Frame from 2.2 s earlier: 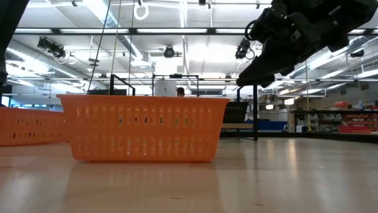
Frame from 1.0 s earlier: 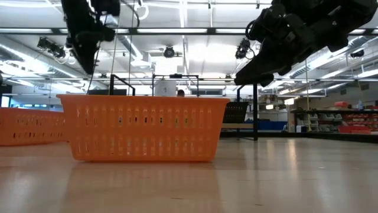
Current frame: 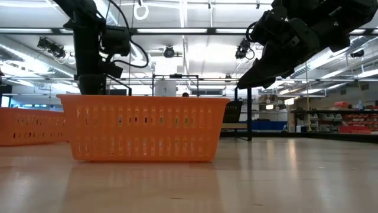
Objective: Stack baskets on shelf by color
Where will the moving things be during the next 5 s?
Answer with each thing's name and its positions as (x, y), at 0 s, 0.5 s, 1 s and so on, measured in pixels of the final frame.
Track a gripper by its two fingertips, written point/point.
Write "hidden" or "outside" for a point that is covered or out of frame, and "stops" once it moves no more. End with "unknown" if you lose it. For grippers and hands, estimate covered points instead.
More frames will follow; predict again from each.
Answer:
black plastic basket: hidden hidden hidden hidden hidden hidden hidden hidden (72, 98) (100, 75) (147, 52)
robot's left gripper: (89, 110)/(90, 112) (78, 86)/(79, 88) (69, 97)/(71, 100) (71, 96)/(78, 98) (72, 108)/(80, 110) (68, 112)/(77, 114) (67, 120)/(76, 122) (71, 121)/(72, 121) (77, 100)/(78, 100) (88, 50)/(88, 50) (129, 13)/(130, 13)
robot's right gripper: (241, 82)/(237, 87) (240, 82)/(237, 87) (239, 79)/(235, 84) (237, 78)/(234, 83) (237, 78)/(234, 83) (239, 78)/(235, 83) (239, 79)/(234, 82) (236, 82)/(231, 84) (236, 81)/(232, 84) (236, 80)/(232, 83) (236, 77)/(233, 80)

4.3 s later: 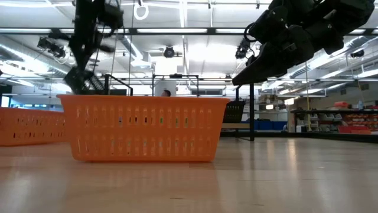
black plastic basket: (84, 83) (132, 60) (178, 39) (212, 62) (217, 77) (218, 89) (218, 97) (218, 97) (218, 97) (216, 98) (213, 99)
robot's left gripper: (82, 69)/(82, 69) (116, 14)/(116, 14) (167, 28)/(167, 27) (198, 52)/(198, 52) (203, 65)/(204, 65) (203, 72)/(206, 69) (197, 61)/(202, 57) (204, 10)/(207, 7) outside outside outside
robot's right gripper: (236, 80)/(232, 83) (236, 80)/(232, 83) (240, 38)/(238, 43) (257, 26)/(257, 31) (260, 31)/(259, 37) (260, 31)/(260, 37) (261, 38)/(260, 42) (241, 47)/(242, 47) (220, 60)/(221, 60) (210, 87)/(211, 86) (209, 89)/(211, 88)

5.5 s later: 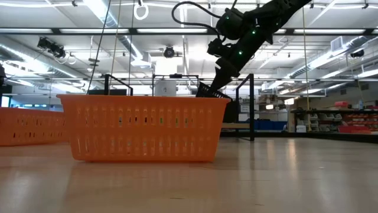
black plastic basket: (213, 99) (216, 87) (219, 111) stops
robot's left gripper: outside outside outside outside (165, 8)/(167, 6) (118, 37)/(119, 37) (64, 82)/(60, 84) (16, 99)/(10, 100) outside outside outside
robot's right gripper: (209, 92)/(209, 92) (214, 80)/(214, 80) (217, 101)/(217, 101) (215, 96)/(215, 95) (211, 82)/(211, 82) (209, 59)/(207, 63) (223, 28)/(218, 35) (235, 1)/(227, 12) outside/(231, 7) (238, 0)/(230, 11) (238, 0)/(230, 11)

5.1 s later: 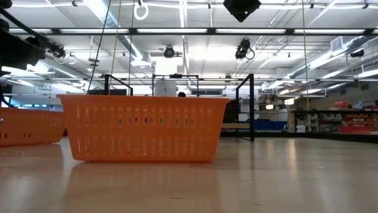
orange plastic basket: (22, 127) (22, 127) (22, 127) (71, 98) (120, 69) (145, 66) (135, 101) (134, 112) stops
robot's left gripper: outside outside outside (4, 104)/(3, 104) (127, 40)/(127, 40) (147, 69)/(147, 69) (137, 105)/(137, 105) (137, 115)/(137, 115) (141, 114)/(139, 116) (145, 84)/(143, 85) (116, 85)/(103, 85)
robot's right gripper: (239, 1)/(231, 11) (244, 4)/(235, 14) (248, 7)/(239, 17) (247, 7)/(238, 16) (248, 7)/(239, 17) (250, 9)/(240, 18) (255, 24)/(245, 32) (248, 19)/(237, 27) (244, 20)/(235, 27) (245, 21)/(235, 28) (248, 23)/(238, 30)

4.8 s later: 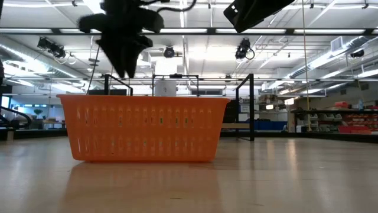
orange plastic basket: (144, 128) (144, 128) (144, 128) (148, 122) (171, 90) (168, 70) (149, 75) (142, 85) (143, 93) (139, 93) (133, 93)
robot's left gripper: (131, 78)/(123, 77) (101, 85)/(75, 89) (104, 91)/(73, 97) (110, 118)/(89, 123) (127, 108)/(126, 108) (158, 65)/(158, 66) (145, 73)/(145, 73) (138, 84)/(138, 84) (139, 90)/(139, 90) (137, 89)/(137, 89) (132, 89)/(132, 89)
robot's right gripper: (248, 23)/(238, 30) (244, 27)/(235, 34) (229, 21)/(221, 27) (232, 24)/(225, 30) (234, 35)/(227, 40) (237, 43)/(232, 48) (233, 40)/(228, 45) stops

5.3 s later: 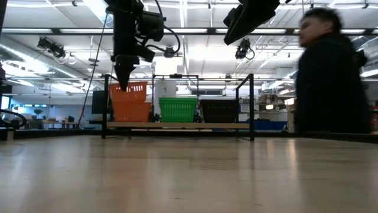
orange plastic basket: (128, 94) (129, 95) (130, 110) (130, 110) (130, 110) (129, 110) (133, 110) stops
robot's left gripper: (124, 90)/(124, 90) (126, 91)/(126, 91) (128, 90)/(130, 91) (131, 98)/(132, 99) (134, 114)/(134, 116) (131, 114)/(131, 114) (131, 114)/(131, 114) (136, 115)/(136, 115) (135, 114)/(134, 115) (136, 107)/(134, 108) (154, 73)/(153, 73)
robot's right gripper: (232, 39)/(226, 43) (232, 38)/(226, 43) (231, 38)/(226, 43) (231, 38)/(225, 42) (232, 39)/(226, 43) (232, 38)/(226, 43) (232, 39)/(226, 43) (232, 39)/(226, 43) (232, 39)/(226, 43) (232, 39)/(226, 43) (237, 45)/(232, 49)

